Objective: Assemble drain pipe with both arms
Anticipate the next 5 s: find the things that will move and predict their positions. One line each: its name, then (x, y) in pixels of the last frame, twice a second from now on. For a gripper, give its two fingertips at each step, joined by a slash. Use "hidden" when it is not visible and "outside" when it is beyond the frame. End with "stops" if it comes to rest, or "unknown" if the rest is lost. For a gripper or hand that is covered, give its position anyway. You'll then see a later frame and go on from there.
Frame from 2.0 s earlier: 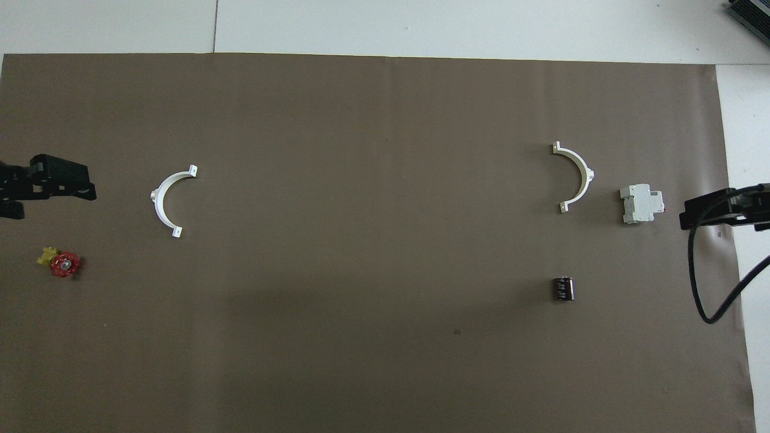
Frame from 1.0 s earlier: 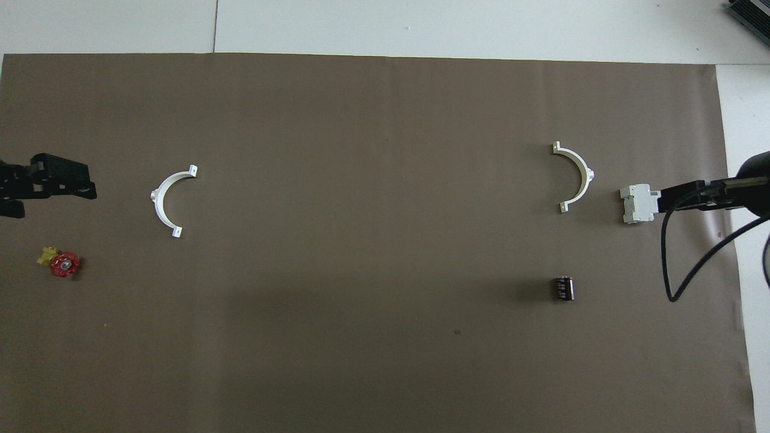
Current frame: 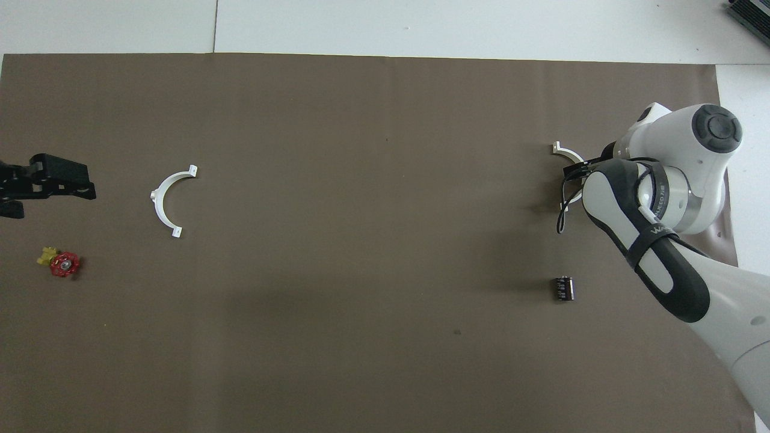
white half-ring pipe clamp: (575, 177) (575, 177) (531, 179) (458, 188) (411, 203) (400, 212) stops
robot's left gripper: (86, 190)/(18, 209) (86, 190)/(18, 209) (86, 190)/(18, 209) (86, 190)/(18, 209) (86, 190)/(18, 209) (87, 190)/(18, 209) (86, 190)/(18, 209) (90, 191)/(22, 209) (90, 191)/(22, 208) (99, 179)/(34, 197) (132, 177)/(79, 194)
robot's right gripper: (608, 166)/(570, 174) (592, 172)/(578, 175) (567, 168)/(558, 169) (460, 190)/(451, 190) (421, 204)/(412, 204) (420, 208)/(411, 208) (419, 212)/(410, 213) (428, 210)/(400, 212) (555, 174)/(501, 167) (762, 185)/(697, 181) (746, 198)/(682, 197)

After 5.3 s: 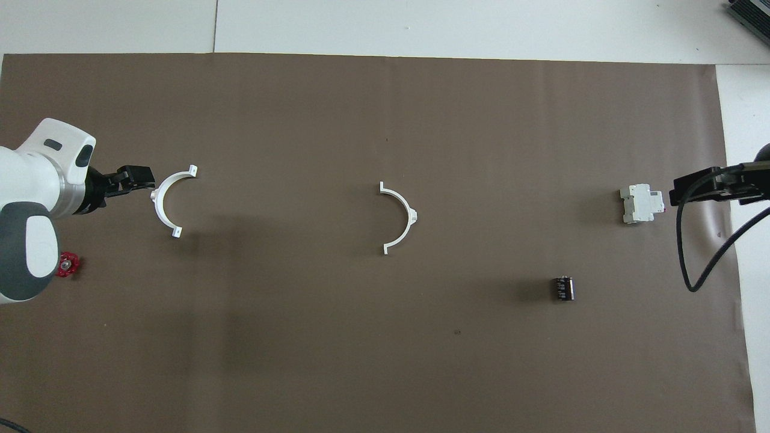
white half-ring pipe clamp: (172, 200) (172, 200) (172, 200) (172, 200) (176, 197) (209, 183) (275, 184) (336, 198) (351, 202) (361, 212) (364, 216)
robot's left gripper: (148, 182)/(103, 200) (174, 188)/(136, 208) (182, 195)/(145, 215) (182, 196)/(145, 216) (173, 203)/(160, 210) (176, 197)/(174, 199) (282, 193)/(280, 195) (336, 214)/(334, 216) (351, 216)/(349, 219) (357, 225)/(354, 227) (360, 230)/(358, 232)
robot's right gripper: (740, 197)/(676, 198) (729, 209)/(664, 213) (738, 214)/(672, 216) stops

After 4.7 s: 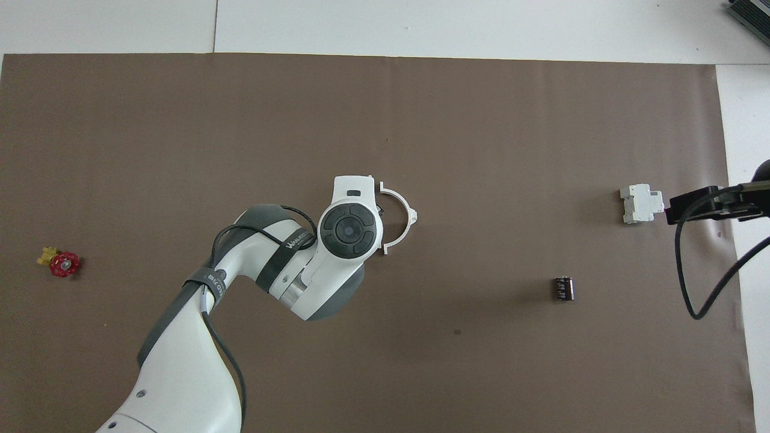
robot's left gripper: (357, 226)/(354, 228) (360, 231)/(358, 233) (360, 232)/(358, 234) (363, 231)/(361, 233) (368, 227)/(353, 240) (374, 221)/(343, 248) (337, 201)/(299, 228) (211, 194)/(155, 212) (90, 199)/(24, 212) (71, 187)/outside (74, 221)/(4, 225)

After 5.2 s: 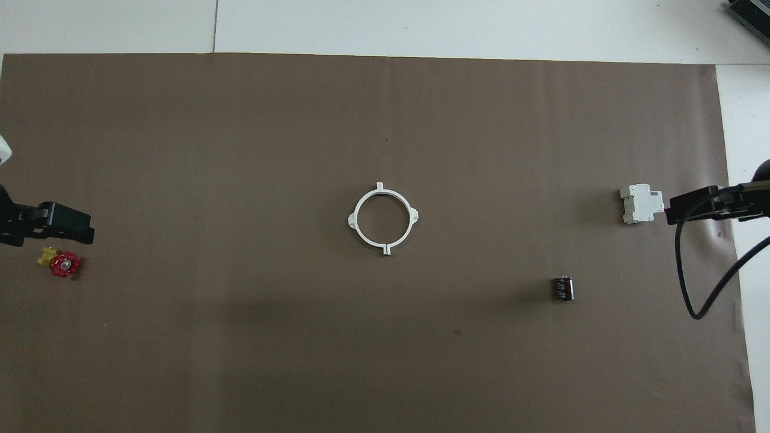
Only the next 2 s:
robot's left gripper: (86, 235)/(20, 238) (89, 226)/(22, 228) (86, 192)/(20, 194) stops

